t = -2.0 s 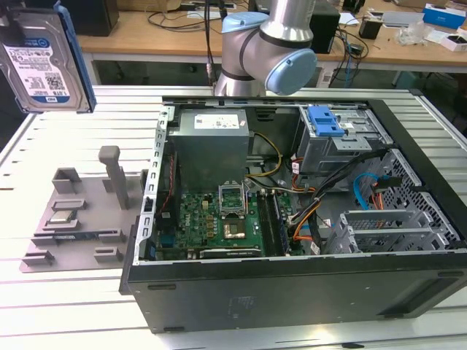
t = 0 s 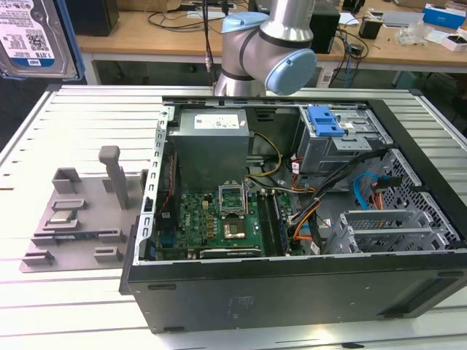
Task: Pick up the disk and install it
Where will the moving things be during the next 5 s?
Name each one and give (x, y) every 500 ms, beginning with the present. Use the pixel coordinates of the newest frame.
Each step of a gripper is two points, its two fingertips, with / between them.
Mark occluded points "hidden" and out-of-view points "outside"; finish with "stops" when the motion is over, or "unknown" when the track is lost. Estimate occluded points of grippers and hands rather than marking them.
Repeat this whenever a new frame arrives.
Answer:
hard disk in blue caddy: (29, 26) (26, 19) (22, 11) (18, 4) (22, 3) (26, 3) (31, 6) (32, 7) (34, 9) (35, 10) (37, 12)

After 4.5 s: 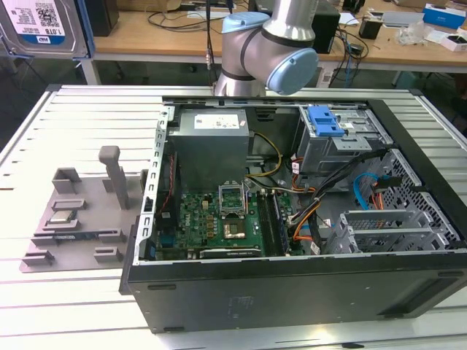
hard disk in blue caddy: (35, 10) (37, 12) (38, 13) (40, 15) (41, 17) (43, 19) (45, 22) (47, 24) (48, 27) (50, 30) (51, 32)

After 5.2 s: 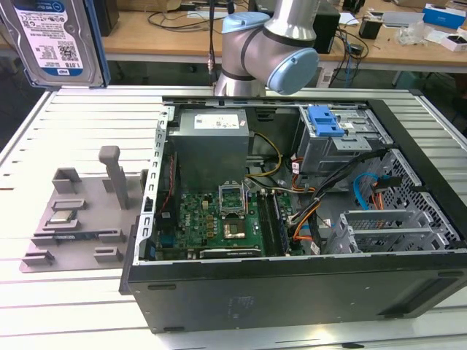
hard disk in blue caddy: (52, 33) (53, 35) (54, 37) (54, 38) (56, 40) (58, 43) (61, 46) (74, 46) (87, 47) (101, 47) (113, 47)
black two-finger gripper: (26, 8)/(31, 3) (28, 11)/(33, 6) (29, 12)/(34, 7) (29, 14)/(34, 9) (31, 16)/(36, 11) (33, 20)/(38, 15) (36, 24)/(42, 19) (51, 25)/(56, 20) (66, 26)/(70, 20) (81, 26)/(85, 21) (95, 27)/(98, 22)

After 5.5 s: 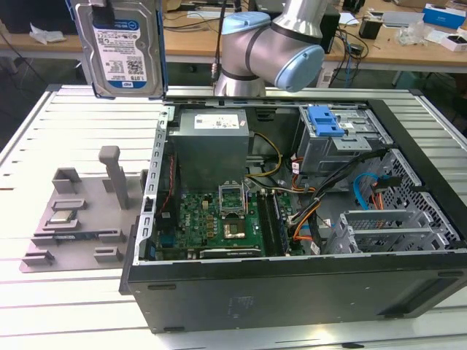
hard disk in blue caddy: (122, 47) (131, 47) (142, 47) (154, 47) (168, 48) (180, 48) (195, 48) (206, 49) (214, 49) (215, 52) (215, 55)
black two-finger gripper: (104, 27)/(107, 22) (115, 27)/(118, 22) (127, 27)/(129, 22) (139, 28)/(142, 23) (154, 28)/(156, 23) (167, 28)/(169, 23) (183, 29)/(184, 24) (196, 30)/(196, 25) (204, 30)/(205, 25) (205, 32)/(206, 27) (205, 36)/(206, 30)

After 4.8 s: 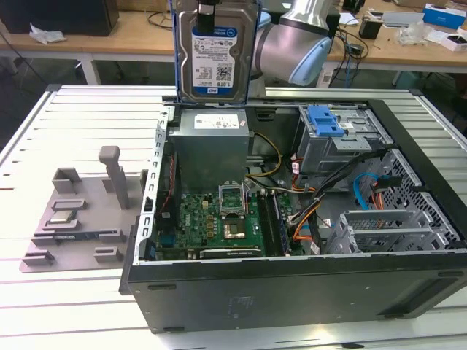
hard disk in blue caddy: (215, 54) (215, 58) (215, 61) (215, 65) (216, 68) (216, 71) (216, 75) (217, 78) (217, 85) (217, 91) (217, 97)
black two-finger gripper: (205, 34)/(206, 29) (205, 38)/(206, 32) (205, 42)/(206, 36) (205, 45)/(206, 39) (205, 49)/(206, 43) (205, 52)/(206, 46) (205, 56)/(206, 50) (205, 60)/(206, 54) (205, 67)/(206, 60) (205, 73)/(206, 65) (205, 79)/(206, 71)

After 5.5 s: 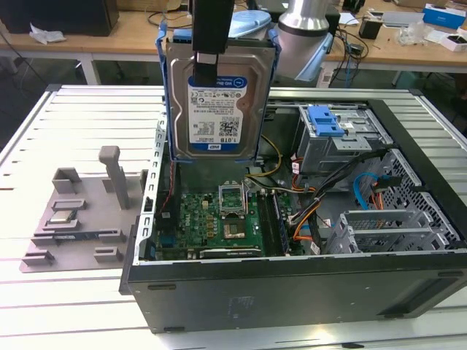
hard disk in blue caddy: (217, 103) (218, 112) (218, 120) (219, 135) (220, 149) (223, 157) (231, 157) (242, 157) (258, 157) (279, 157) (301, 157)
black two-finger gripper: (205, 85)/(206, 77) (205, 94)/(206, 86) (205, 104)/(206, 94) (205, 120)/(206, 109) (205, 136)/(206, 124) (208, 146)/(209, 133) (216, 145)/(216, 133) (229, 145)/(229, 133) (247, 145)/(246, 133) (271, 145)/(269, 133) (295, 145)/(292, 133)

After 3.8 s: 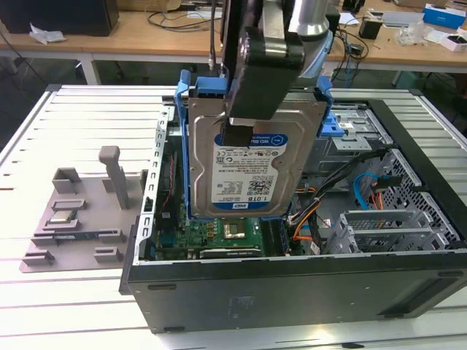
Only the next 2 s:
hard disk in blue caddy: (250, 157) (271, 157) (292, 157) (313, 157) (334, 157)
black two-finger gripper: (237, 145)/(236, 133) (261, 145)/(260, 133) (286, 145)/(283, 133) (310, 145)/(306, 133) (334, 144)/(329, 133)

